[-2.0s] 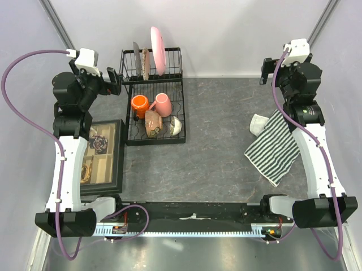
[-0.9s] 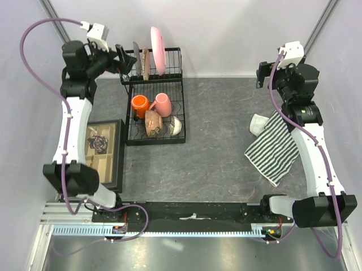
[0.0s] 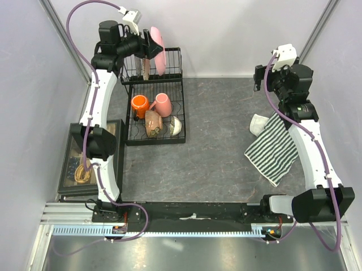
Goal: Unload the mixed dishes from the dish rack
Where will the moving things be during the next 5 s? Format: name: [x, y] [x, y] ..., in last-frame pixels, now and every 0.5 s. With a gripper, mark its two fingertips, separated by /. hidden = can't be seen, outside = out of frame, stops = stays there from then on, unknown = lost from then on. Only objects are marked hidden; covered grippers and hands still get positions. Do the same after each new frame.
pink plate: [158, 51] [158, 50] [159, 45] [153, 39] [160, 34] [197, 58] [214, 76] [218, 81] [222, 85] [221, 89] [221, 93]
robot's left gripper: [153, 45]/[163, 48] [159, 47]/[161, 48] [161, 47]/[162, 47] [158, 42]/[159, 42] [157, 35]/[158, 36] [205, 81]/[205, 82] [215, 99]/[215, 100] [218, 102]/[218, 103] [221, 106]/[221, 107] [221, 108]/[220, 109] [220, 101]/[220, 116]
robot's right gripper: [255, 75]/[278, 70] [254, 78]/[276, 73] [253, 80]/[275, 75] [252, 83]/[274, 79] [254, 82]/[276, 78] [255, 66]/[278, 64] [251, 70]/[269, 72] [246, 76]/[261, 78] [242, 80]/[255, 80] [239, 87]/[242, 87] [238, 89]/[238, 89]

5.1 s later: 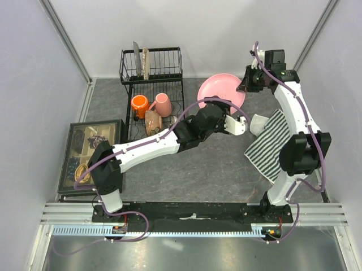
pink plate: [221, 94] [219, 101] [216, 106] [215, 113] [216, 121] [216, 125] [215, 116] stops
robot's left gripper: [216, 97]/[218, 115] [195, 91]/[201, 108] [193, 97]/[199, 114] [189, 97]/[195, 114] [186, 98]/[193, 115] [183, 97]/[190, 113] [183, 97]/[191, 113] [183, 96]/[190, 112] [151, 54]/[167, 68] [138, 50]/[156, 59] [138, 60]/[154, 66]
robot's right gripper: [239, 89]/[239, 89] [233, 98]/[233, 98] [230, 103]/[230, 103] [228, 109]/[228, 109] [229, 115]/[229, 115] [231, 119]/[231, 119] [228, 110]/[228, 110] [230, 109]/[238, 108] [231, 100]/[244, 97] [231, 104]/[244, 101] [230, 107]/[244, 104]

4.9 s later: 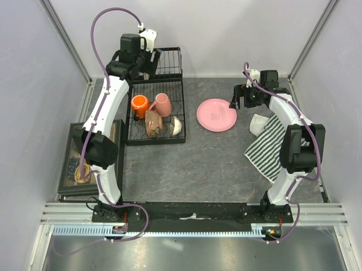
speckled beige oval plate: [146, 64] [146, 64] [146, 64] [146, 64] [146, 64] [146, 64] [146, 64] [145, 62] [144, 57] [146, 54] hidden
robot's left gripper: [138, 59]/[154, 66] [141, 63]/[154, 68] [143, 64]/[154, 67] [144, 62]/[152, 64] [144, 64]/[149, 65] [146, 64]/[148, 64] [145, 64]/[147, 64] [145, 61]/[146, 61] [143, 55]/[145, 55] [153, 55]/[155, 55] [190, 77]/[191, 78]
robot's right gripper: [230, 106]/[244, 104] [230, 109]/[244, 107] [230, 113]/[244, 111] [230, 114]/[243, 112] [230, 115]/[243, 113] [230, 116]/[243, 114] [230, 118]/[243, 116] [230, 118]/[243, 117] [230, 118]/[243, 117] [230, 119]/[243, 117] [241, 95]/[255, 95]

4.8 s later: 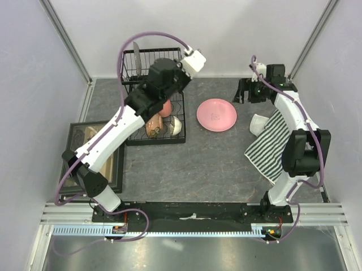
speckled beige oval plate: hidden hidden [218, 103] [222, 113] [225, 110] [221, 112] [220, 113] [219, 115] [218, 118] stops
robot's left gripper: [185, 71]/[186, 72] [212, 91]/[212, 92] [220, 109]/[220, 111] [222, 118]/[222, 120] [227, 113]/[227, 114] [222, 115]/[222, 116] [220, 114]/[220, 117] [219, 114]/[219, 121] [217, 113]/[216, 124] [214, 114]/[214, 126] [218, 110]/[217, 122]
robot's right gripper: [234, 101]/[248, 100] [256, 98]/[271, 101] [260, 103]/[275, 107] [261, 106]/[276, 111] [262, 106]/[276, 111] [262, 106]/[276, 111] [262, 106]/[276, 112] [263, 107]/[276, 113] stops

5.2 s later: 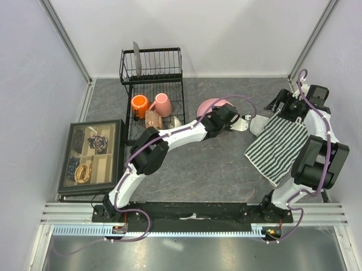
robot's left gripper: [218, 109]/[218, 120] [217, 112]/[216, 123] [217, 114]/[216, 128] [216, 112]/[217, 126] [205, 80]/[213, 96] [165, 50]/[181, 62] [133, 46]/[151, 49] [130, 56]/[143, 57] [135, 59]/[142, 59] [138, 59]/[140, 59] [138, 59]/[140, 59]

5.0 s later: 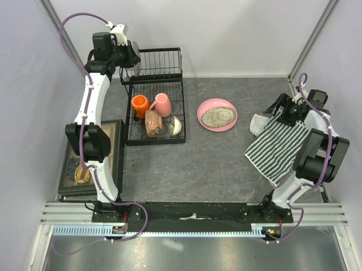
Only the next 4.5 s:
clear glass plate: [136, 59] [135, 56] [133, 47] [132, 37] [138, 33] [185, 47] [206, 65] [217, 92] [218, 102] [220, 112]
robot's left gripper: [138, 59]/[139, 59] [138, 57]/[139, 57] [136, 53]/[137, 54] [133, 39]/[134, 39] [142, 40]/[143, 41] [186, 61]/[187, 62] [209, 79]/[210, 80] [217, 103]/[217, 104] [219, 117]/[219, 118] [220, 124]/[220, 124]

